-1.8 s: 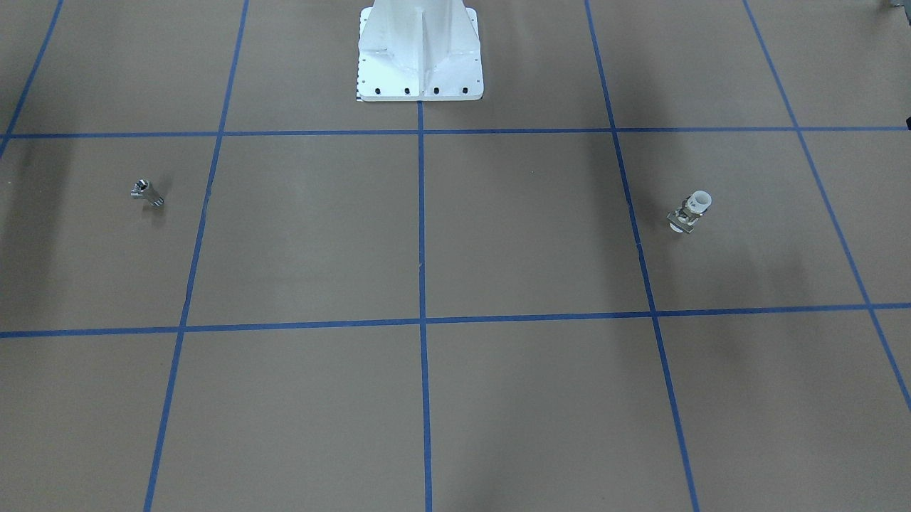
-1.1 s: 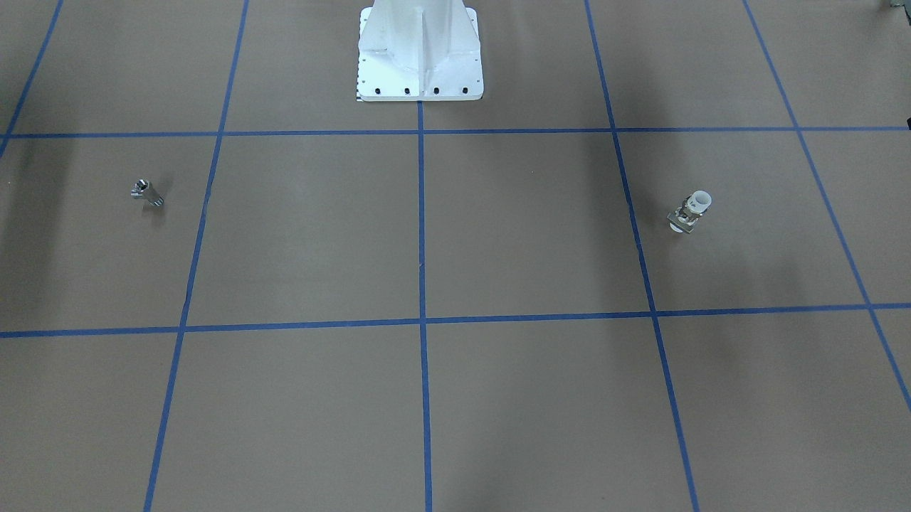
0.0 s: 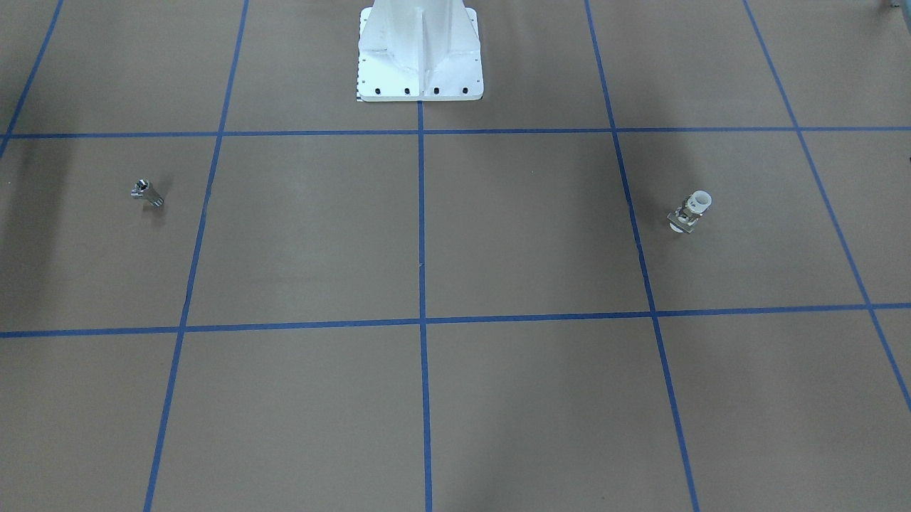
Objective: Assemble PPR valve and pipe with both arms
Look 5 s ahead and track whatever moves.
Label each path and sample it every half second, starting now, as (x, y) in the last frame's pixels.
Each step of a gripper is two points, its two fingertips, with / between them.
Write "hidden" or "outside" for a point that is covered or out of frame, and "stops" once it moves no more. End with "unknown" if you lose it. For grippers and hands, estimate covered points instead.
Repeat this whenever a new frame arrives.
white PPR valve with metal handle: (690, 213) (690, 213) (690, 213) (690, 213) (690, 213) (688, 213) (685, 213) (681, 213) (584, 209) (482, 204) (442, 210)
robot's left gripper: outside (873, 208)/(815, 192) (766, 213)/(716, 199) (723, 211)/(676, 199) (712, 208)/(667, 198) (713, 209)/(670, 201) (709, 210)/(671, 202) (693, 211)/(671, 206) (629, 210)/(605, 207) (494, 190)/(470, 190) (436, 208)/(412, 210)

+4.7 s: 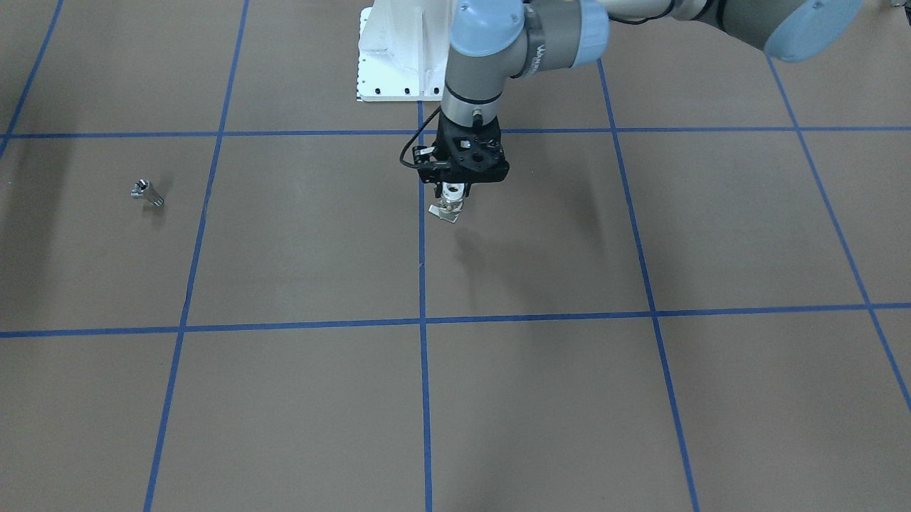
white PPR valve with metal handle: (450, 202) (439, 213) (427, 224) stops
robot's left gripper: (466, 194)/(442, 195) (433, 213)/(409, 216) (431, 219)/(408, 221) (438, 219)/(402, 222) (452, 211)/(400, 211) (535, 193)/(479, 187) (693, 216)/(630, 203) (910, 227)/(835, 213) outside outside outside
robot's right gripper: outside outside outside outside outside outside outside outside (19, 194)/outside (114, 192)/(56, 200) (148, 185)/(98, 194)

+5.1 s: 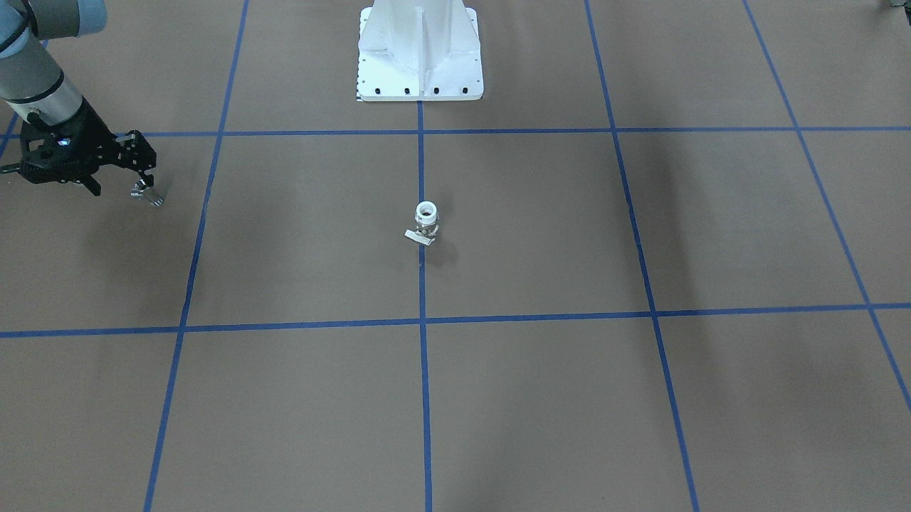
small metal pipe fitting: (147, 192) (147, 192) (147, 192) (149, 192) (153, 192) (176, 198) (218, 209) (277, 208) (341, 204) (406, 199) (425, 198)
robot's right gripper: (151, 184)/(102, 193) (157, 184)/(123, 191) (161, 184)/(130, 190) (160, 186)/(135, 191) (159, 187)/(144, 190) (176, 191)/(161, 195) (221, 205)/(204, 209) (298, 192)/(280, 194) (387, 188)/(370, 185) (432, 196)/(417, 189) (434, 198)/(420, 191)

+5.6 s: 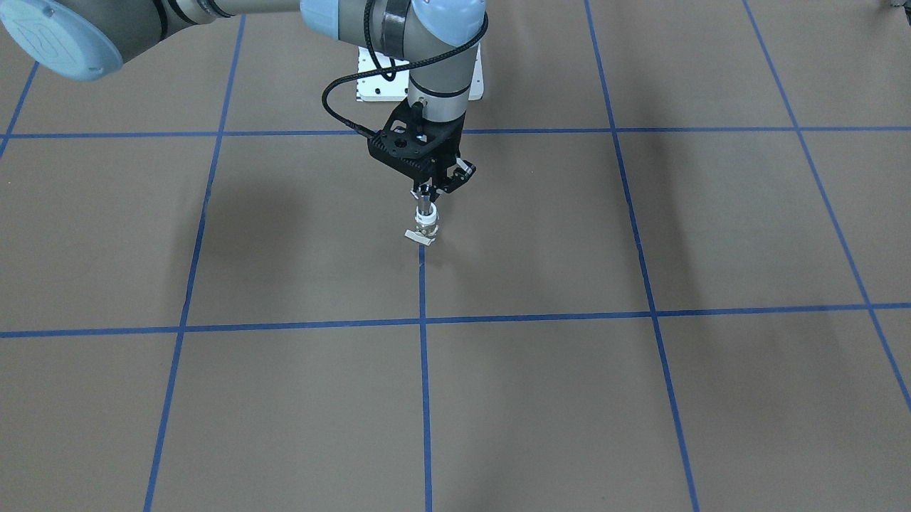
robot's right gripper: (432, 199)/(419, 191) (431, 199)/(418, 191) (433, 198)/(419, 191) (433, 198)/(419, 191) (435, 198)/(415, 189) (445, 203)/(392, 184) (307, 263)/(241, 251) (34, 291)/outside outside outside outside

